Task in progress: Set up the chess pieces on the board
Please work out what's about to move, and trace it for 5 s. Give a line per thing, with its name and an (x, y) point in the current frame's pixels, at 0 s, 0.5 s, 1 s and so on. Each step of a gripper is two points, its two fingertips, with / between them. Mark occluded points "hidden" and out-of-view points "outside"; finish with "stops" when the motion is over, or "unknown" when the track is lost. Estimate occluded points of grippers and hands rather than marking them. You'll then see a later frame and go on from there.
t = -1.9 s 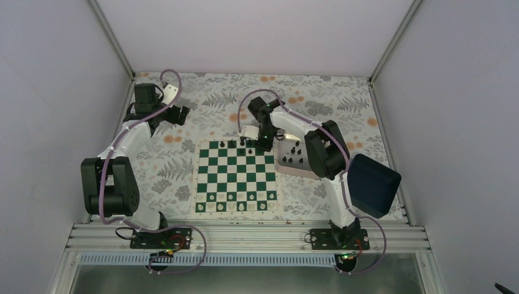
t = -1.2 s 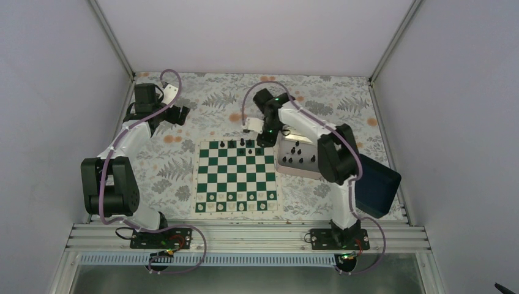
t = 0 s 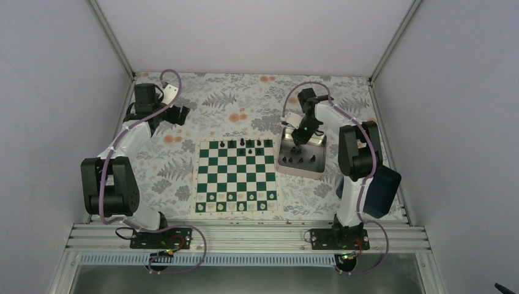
black pawn: (297, 144) (297, 144) hidden hidden (268, 150) stops
robot's left gripper: (168, 99)/(189, 110) (168, 99)/(189, 110) (168, 99)/(189, 110) (168, 99)/(189, 110) (168, 99)/(189, 110) (168, 99)/(189, 110) (171, 100)/(192, 111) (252, 63)/(265, 87) (299, 120)/(302, 139) (298, 134)/(299, 142) (296, 138)/(297, 146)
robot's right gripper: (296, 144)/(300, 138) (298, 144)/(298, 143) (291, 134)/(292, 133) (272, 140)/(272, 139) (269, 152)/(269, 151) (268, 152)/(269, 151) (270, 150)/(273, 143) (310, 137)/(326, 122) (339, 119)/(363, 109) (339, 118)/(363, 110) (336, 121)/(359, 113)

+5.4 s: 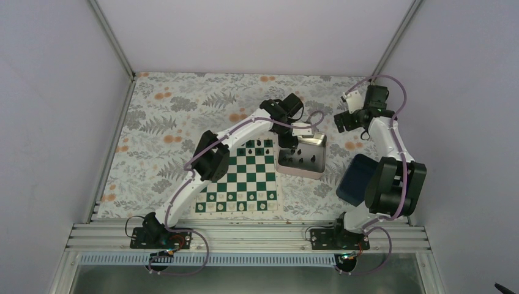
black rook: (293, 150) (293, 150) (292, 150) hidden hidden hidden hidden hidden (204, 145) (204, 145) hidden
robot's left gripper: (295, 141)/(296, 149) (294, 145)/(294, 153) (294, 148)/(295, 151) (296, 142)/(296, 144) (247, 120)/(248, 121) (216, 138)/(217, 139) (210, 139)/(211, 140) (206, 143)/(207, 144) (206, 143)/(207, 144) (204, 136)/(209, 141) (246, 86)/(254, 103)

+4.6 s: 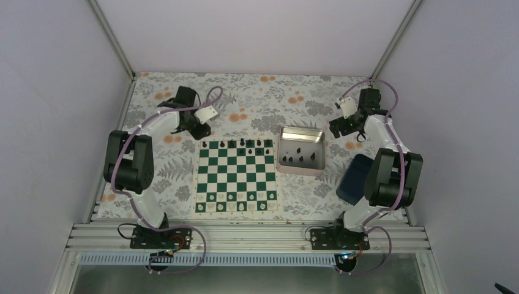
black pawn: (298, 150) (298, 150) (298, 150) (298, 150) (298, 150) (298, 150) (298, 150) hidden hidden hidden (230, 152)
robot's left gripper: (205, 128)/(210, 134) (263, 87)/(269, 105) (298, 124)/(301, 138) (301, 136)/(302, 145) (300, 143)/(301, 152) (299, 145)/(300, 153) (300, 149)/(300, 152) (299, 145)/(299, 146) (250, 133)/(251, 134) (234, 151)/(235, 152) (232, 151)/(232, 152)

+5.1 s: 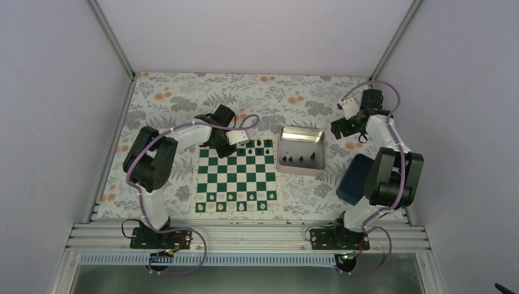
robot's left gripper: (232, 151)/(232, 152) (232, 151)/(233, 152) (232, 144)/(234, 149) (274, 107)/(275, 115) (304, 140)/(304, 147) (304, 149)/(304, 156) (304, 152)/(304, 159) (303, 156)/(303, 160) (302, 156)/(302, 158) (270, 135)/(270, 136) (230, 143)/(230, 144)

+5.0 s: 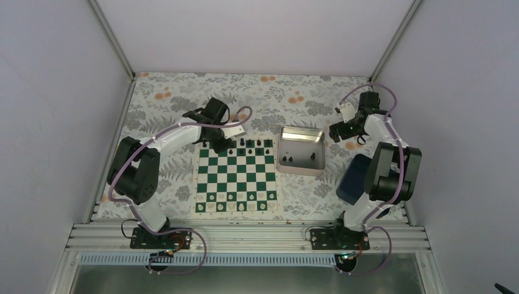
robot's left gripper: (229, 144)/(230, 145) (220, 147)/(220, 148) (224, 146)/(225, 147) (225, 149)/(225, 150) (225, 150)/(225, 151) (224, 150)/(226, 152) (224, 138)/(226, 142) (278, 117)/(279, 125) (300, 151)/(300, 158) (294, 155)/(294, 161) (293, 155)/(293, 161)

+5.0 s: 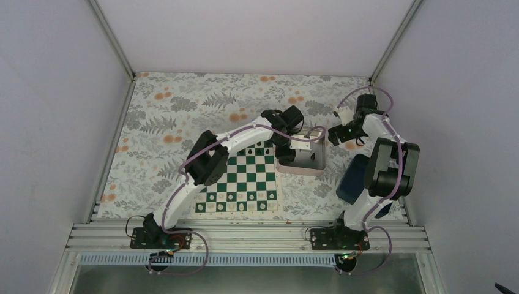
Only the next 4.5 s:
black pawn: (290, 158) (290, 158) (290, 158) hidden hidden hidden hidden (212, 152) stops
robot's left gripper: (293, 155)/(293, 161) (292, 158)/(292, 161) (294, 156)/(294, 157) (281, 137)/(281, 138) (223, 140)/(223, 141) (216, 146)/(216, 147) (213, 148)/(214, 149) (213, 150)/(214, 151) (213, 150)/(215, 153) (219, 125)/(223, 133)

